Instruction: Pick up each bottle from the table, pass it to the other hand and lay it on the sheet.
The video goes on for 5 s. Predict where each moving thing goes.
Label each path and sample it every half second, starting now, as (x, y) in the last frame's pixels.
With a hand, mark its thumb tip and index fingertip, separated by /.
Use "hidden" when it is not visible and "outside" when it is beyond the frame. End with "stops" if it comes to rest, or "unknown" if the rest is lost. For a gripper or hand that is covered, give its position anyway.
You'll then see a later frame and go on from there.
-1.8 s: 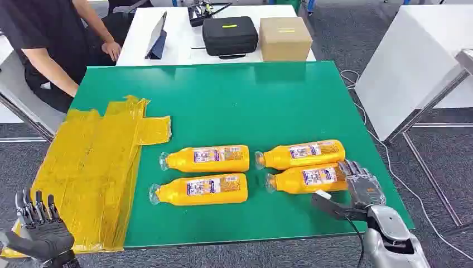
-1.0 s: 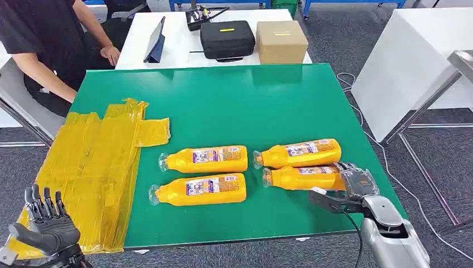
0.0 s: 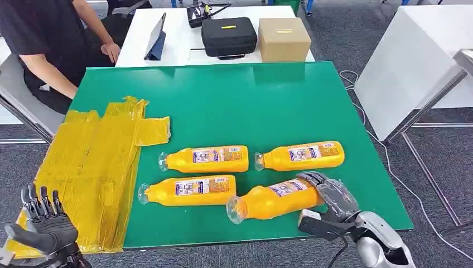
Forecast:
orange bottle: (276, 199) (270, 158) (254, 125) (202, 131) (150, 136) (128, 140) (125, 145) (125, 154) (128, 158) (120, 153) (104, 151)
left robot hand: (8, 228)/(24, 189) (35, 212)/(45, 176) (62, 196)/(65, 163) (92, 176)/(81, 143) (122, 156)/(96, 123) (132, 148)/(101, 115) (128, 149)/(99, 117) (128, 157)/(104, 126) (136, 159)/(113, 128) (133, 155)/(100, 130) (127, 153)/(87, 133)
right robot hand: (309, 212)/(297, 175) (295, 178)/(292, 144) (276, 151)/(279, 119) (231, 157)/(235, 123) (186, 162)/(190, 127) (167, 169)/(170, 133) (165, 177)/(167, 141) (163, 188)/(163, 149) (161, 195)/(165, 146) (174, 172)/(186, 123) (183, 154)/(203, 119)

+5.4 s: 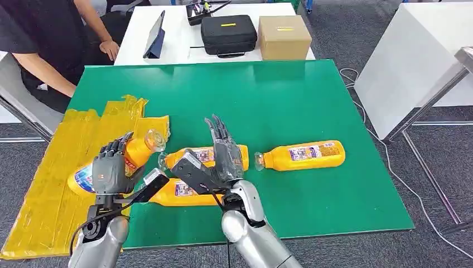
orange bottle: (115, 164) (115, 175) (115, 184) (128, 179) (128, 179) (116, 176) (107, 145) (115, 98) (124, 52) (132, 45) (138, 47)
orange bottle: (188, 190) (187, 195) (185, 201) (181, 212) (180, 207) (180, 206) (183, 204) (187, 202) (191, 201) (193, 194) (193, 187)
left robot hand: (143, 169)/(132, 133) (142, 181)/(136, 142) (140, 192)/(137, 148) (152, 198)/(139, 158) (38, 182)/(8, 153) (15, 188)/(2, 154) (3, 196)/(2, 156) (2, 203)/(1, 160) (0, 209)/(0, 164) (0, 206)/(0, 162) (0, 201)/(0, 160)
right robot hand: (188, 152)/(206, 119) (187, 158)/(203, 125) (184, 166)/(198, 132) (182, 176)/(197, 140) (181, 192)/(195, 153) (180, 199)/(196, 158) (184, 206)/(200, 166) (191, 210)/(205, 169) (198, 214)/(211, 172) (201, 210)/(208, 172) (203, 205)/(204, 171)
human hand on the left: outside outside outside outside (61, 70)/(77, 79) (90, 153)/(80, 168) (89, 135)/(85, 150) (106, 99)/(109, 111) (124, 63)/(133, 73) (123, 56)/(128, 65) (105, 69)/(103, 78)

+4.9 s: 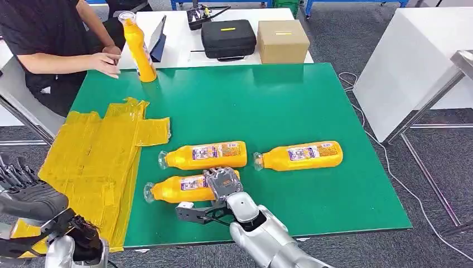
orange bottle: (193, 187) (185, 175) (182, 141) (169, 132) (142, 146) (131, 163) (120, 177) (118, 175) (116, 173) (114, 172) (110, 174)
left robot hand: (0, 201)/(0, 160) (15, 195)/(18, 160) (70, 178)/(64, 152) (112, 167)/(97, 147) (137, 163)/(116, 147) (133, 165)/(117, 137) (132, 175)/(117, 148) (127, 172)/(112, 147) (122, 169)/(108, 146) (118, 169)/(106, 147) (120, 182)/(114, 151)
right robot hand: (203, 205)/(204, 172) (202, 197)/(204, 162) (198, 171)/(208, 134) (186, 164)/(195, 125) (168, 172)/(171, 135) (164, 184)/(161, 146) (157, 191)/(150, 155) (164, 184)/(168, 144) (172, 178)/(185, 133) (182, 172)/(202, 124) (199, 170)/(215, 125)

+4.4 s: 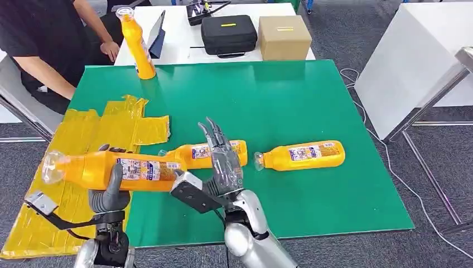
orange bottle: (115, 171) (111, 173) (107, 176) (108, 183) (113, 193) (115, 197) (116, 195) (117, 194) (116, 190) (87, 161) (80, 121)
left robot hand: (117, 167)/(104, 146) (120, 180)/(113, 150) (122, 192)/(121, 154) (125, 203)/(125, 161) (129, 212)/(126, 169) (132, 215)/(128, 171) (129, 208)/(110, 168) (115, 191)/(63, 160) (102, 187)/(37, 152) (99, 183)/(33, 145) (104, 180)/(39, 140)
right robot hand: (178, 172)/(200, 124) (196, 170)/(213, 125) (213, 168)/(226, 127) (216, 165)/(226, 125) (210, 162)/(218, 122) (206, 161)/(212, 121) (214, 167)/(222, 127) (237, 183)/(248, 142) (255, 195)/(257, 153) (253, 187)/(253, 146) (244, 178)/(243, 137)
human hand on the left: outside outside outside outside outside outside (82, 109)/(79, 120) (86, 160)/(79, 170) (91, 181)/(80, 196) (70, 140)/(60, 161) (72, 102)/(61, 125)

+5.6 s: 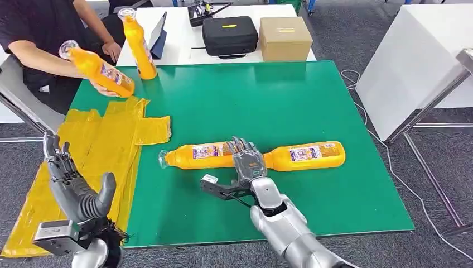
orange bottle: (100, 70) (127, 61) stops
orange bottle: (204, 155) (204, 155) (204, 155) (204, 156) (202, 157) (201, 158) (201, 158) (201, 158) (198, 148) (194, 133) (193, 132)
left robot hand: (109, 175)/(48, 133) (107, 172)/(48, 131) (107, 168)/(50, 126) (106, 167)/(50, 125) (104, 165)/(48, 123) (102, 166)/(45, 123) (99, 167)/(41, 125) (95, 170)/(39, 126) (93, 176)/(46, 132) (91, 182)/(56, 143) (92, 184)/(67, 151)
right robot hand: (234, 181)/(228, 143) (231, 175)/(226, 142) (232, 171)/(229, 138) (232, 171)/(229, 140) (231, 173)/(227, 142) (230, 174)/(227, 143) (230, 173)/(226, 143) (230, 173)/(226, 144) (227, 168)/(226, 137) (224, 161)/(225, 126) (225, 161)/(226, 125)
human hand on the left: (108, 80)/(118, 94) (123, 76)/(127, 86) (102, 61)/(102, 72) (83, 75)/(80, 82) outside outside outside outside outside outside outside

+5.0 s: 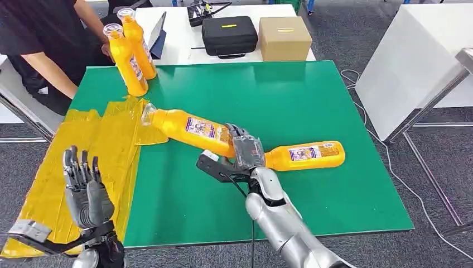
orange bottle: (193, 132) (160, 124) (143, 136) (122, 155) (107, 171) (101, 182) (98, 187) (89, 181) (96, 182) (122, 193) (135, 201)
left robot hand: (92, 184)/(67, 151) (135, 171)/(113, 141) (147, 163)/(126, 147) (144, 164)/(125, 135) (137, 172)/(117, 144) (130, 178)/(118, 160) (127, 181)/(114, 165) (120, 175)/(102, 159) (116, 181)/(91, 161) (122, 211)/(126, 172) (135, 218)/(138, 183)
right robot hand: (225, 161)/(226, 125) (199, 155)/(202, 118) (188, 164)/(187, 124) (169, 184)/(166, 144) (162, 195)/(157, 155) (157, 205)/(150, 164) (156, 210)/(147, 169) (164, 215)/(160, 165) (178, 196)/(191, 155) (212, 197)/(222, 151) (219, 201)/(227, 153)

